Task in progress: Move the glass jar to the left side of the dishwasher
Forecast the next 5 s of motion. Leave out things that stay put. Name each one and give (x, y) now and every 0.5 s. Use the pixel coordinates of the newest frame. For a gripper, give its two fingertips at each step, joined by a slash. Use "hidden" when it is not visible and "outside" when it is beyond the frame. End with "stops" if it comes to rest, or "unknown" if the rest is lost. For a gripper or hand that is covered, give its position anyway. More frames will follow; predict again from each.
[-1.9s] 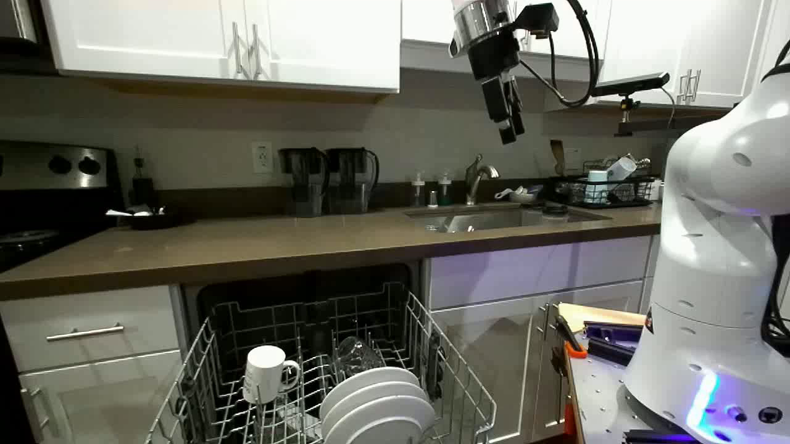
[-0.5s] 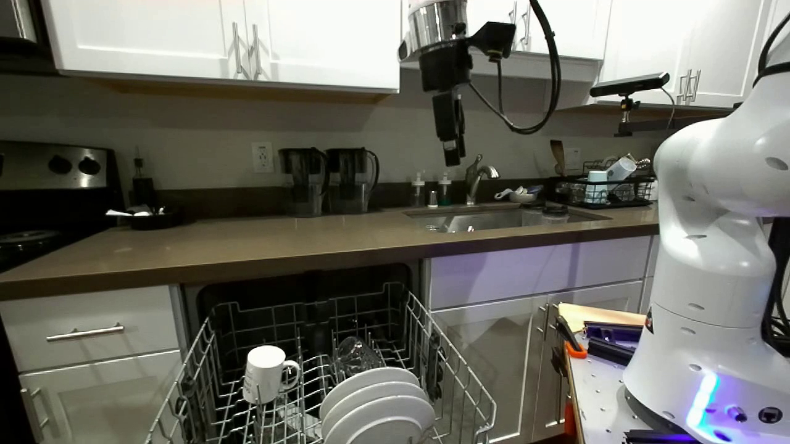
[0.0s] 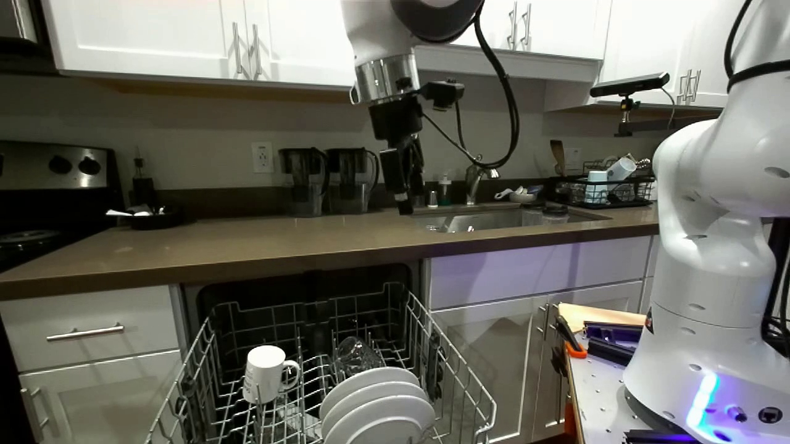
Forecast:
gripper: (419, 194)/(408, 212) (395, 227)/(374, 254) (388, 235)/(366, 263) (367, 245)/(340, 275) (346, 257)/(316, 286) (355, 284)/(325, 314) (355, 289)/(326, 319) (359, 314)/(329, 344) (359, 333)/(329, 361) (363, 341)/(335, 369) (364, 350)/(349, 366)

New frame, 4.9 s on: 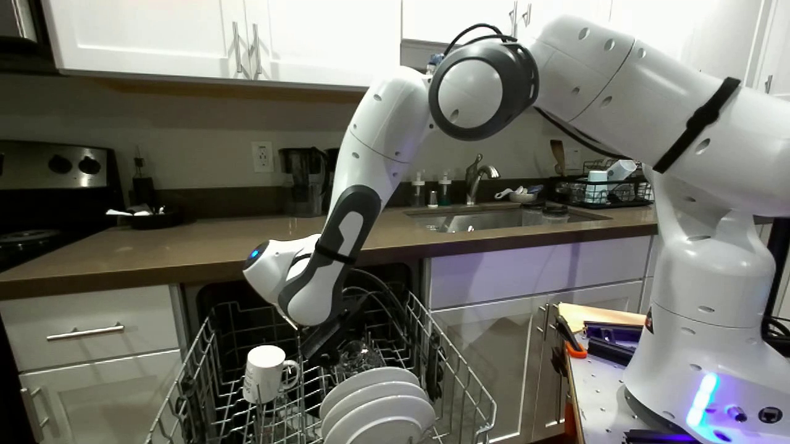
clear glass jar: (362, 365) (362, 365) (362, 365) (363, 364) (367, 361) (370, 358) stops
gripper: (364, 350)/(348, 367) (366, 343)/(348, 364) (372, 338)/(347, 368) (373, 341)/(348, 370) (378, 339)/(353, 370) (383, 340)/(361, 368) (383, 339)/(361, 368) (387, 333)/(363, 361) (386, 333)/(360, 359) (381, 329)/(354, 351) (388, 329)/(357, 352)

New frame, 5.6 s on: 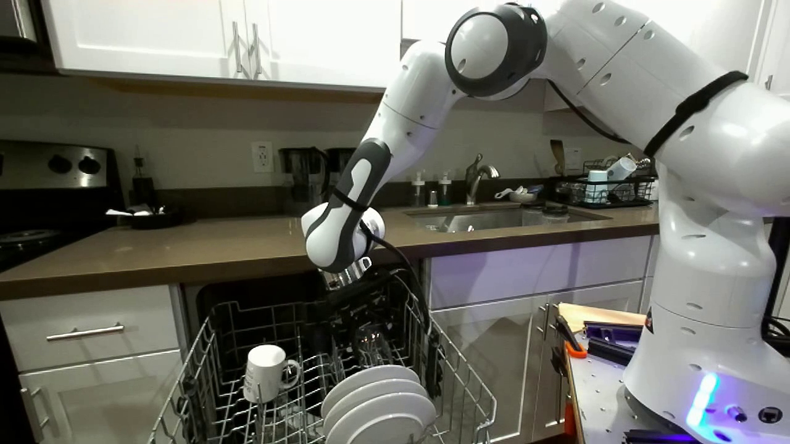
clear glass jar: (373, 352) (373, 352) (370, 349) (366, 338) (362, 326) (345, 319) (318, 334) (293, 364) (271, 394) (261, 416) (262, 424)
gripper: (389, 341)/(360, 358) (389, 341)/(360, 358) (384, 339)/(354, 355) (383, 325)/(354, 343) (375, 305)/(348, 324) (360, 296)/(332, 318) (337, 308)/(306, 332) (313, 332)/(278, 360) (293, 360)/(256, 393) (281, 376)/(243, 412) (279, 393)/(241, 433)

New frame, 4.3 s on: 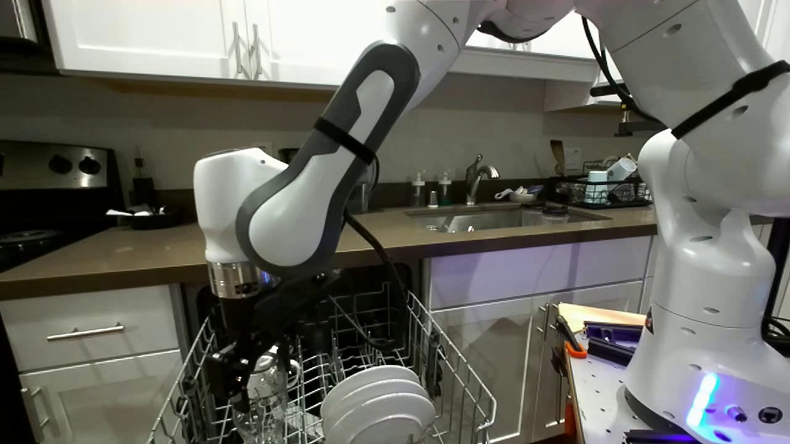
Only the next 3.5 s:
clear glass jar: (260, 413) (262, 421) (263, 429) (266, 437) (271, 442) stops
gripper: (284, 372)/(246, 407) (278, 385)/(240, 423) (276, 400)/(238, 443) (282, 415)/outside (284, 427)/outside (283, 422)/outside (295, 390)/(259, 438) (308, 357)/(274, 400)

